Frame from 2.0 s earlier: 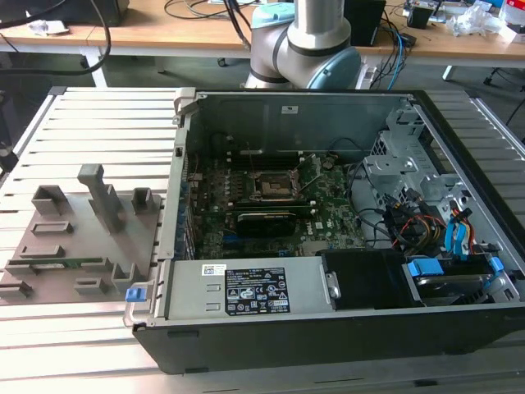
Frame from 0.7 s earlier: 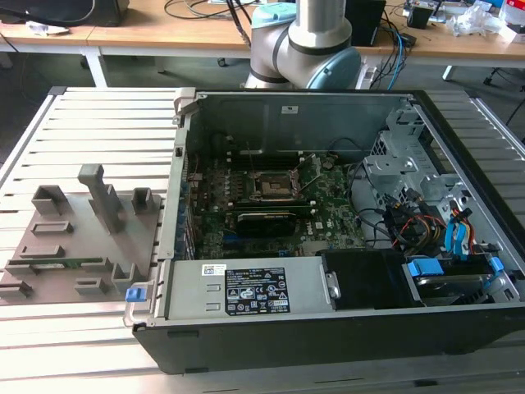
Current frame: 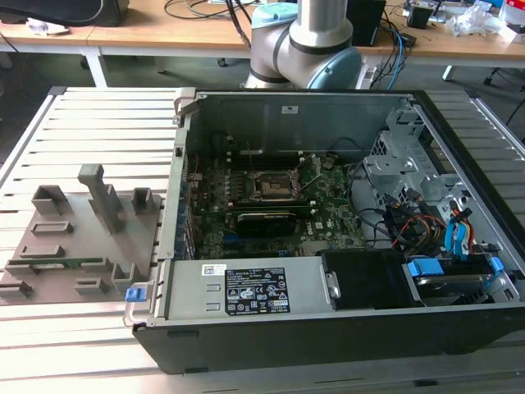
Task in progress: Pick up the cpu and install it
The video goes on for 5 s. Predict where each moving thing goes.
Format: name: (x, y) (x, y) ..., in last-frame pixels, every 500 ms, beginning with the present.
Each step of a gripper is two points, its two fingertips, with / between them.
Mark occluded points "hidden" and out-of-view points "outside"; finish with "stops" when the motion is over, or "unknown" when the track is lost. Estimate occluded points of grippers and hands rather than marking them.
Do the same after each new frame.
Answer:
square silver CPU chip: hidden hidden (17, 132) (40, 132) (64, 132) (87, 132) (110, 132) (133, 132) (155, 131) (186, 131) (212, 131)
gripper: outside (19, 139)/outside (40, 139)/outside (64, 139)/(24, 140) (89, 139)/(50, 140) (110, 139)/(71, 140) (129, 139)/(91, 140) (144, 139)/(105, 140) (172, 139)/(134, 140) (199, 139)/(161, 140) (228, 139)/(191, 140)

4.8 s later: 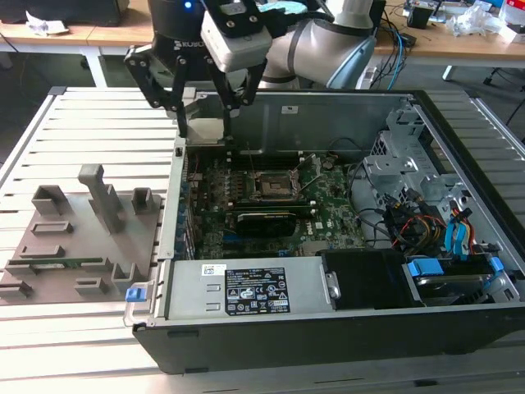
square silver CPU chip: (205, 131) (223, 131) (250, 131) (276, 130) (298, 130) (318, 130) (335, 130) (335, 133) (331, 135) (327, 138) (325, 142)
gripper: (214, 139)/(177, 140) (240, 139)/(203, 140) (262, 139)/(226, 139) (289, 138)/(254, 139) (312, 138)/(277, 139) (329, 138)/(295, 139) (344, 138)/(309, 138) (360, 138)/(325, 138) (354, 138)/(319, 139) (343, 143)/(309, 144) (337, 150)/(304, 151)

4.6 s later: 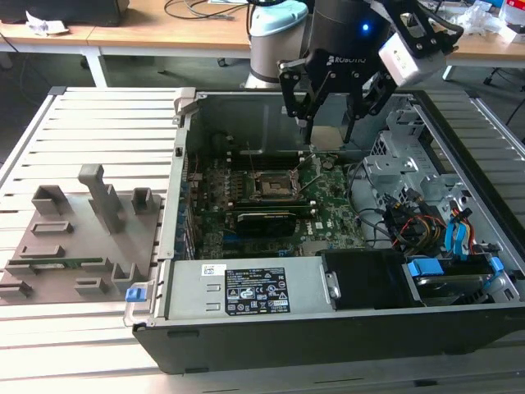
square silver CPU chip: (326, 139) (325, 143) (324, 147) (322, 152) (321, 156) (315, 161) (308, 159) (300, 154) (296, 154) (293, 154) (289, 154)
gripper: (341, 144)/(308, 145) (337, 151)/(303, 152) (335, 155)/(302, 156) (334, 158)/(302, 159) (333, 161)/(301, 163) (331, 167)/(300, 168) (322, 168)/(291, 169) (313, 160)/(283, 161) (307, 157)/(278, 158) (303, 159)/(275, 160) (299, 159)/(272, 160)

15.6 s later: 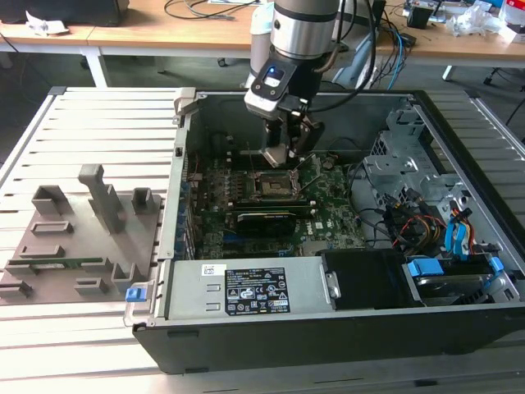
square silver CPU chip: (278, 155) (278, 155) (277, 155) (277, 155) (277, 155) (277, 155) (277, 155) (278, 158) (279, 163) (280, 168) (279, 174)
gripper: (287, 169)/(273, 153) (286, 170)/(273, 153) (286, 170)/(273, 153) (285, 170)/(274, 153) (284, 170)/(274, 153) (283, 170)/(275, 153) (282, 170)/(275, 152) (281, 171)/(276, 152) (283, 177)/(279, 159) (283, 184)/(279, 166) (282, 189)/(278, 171)

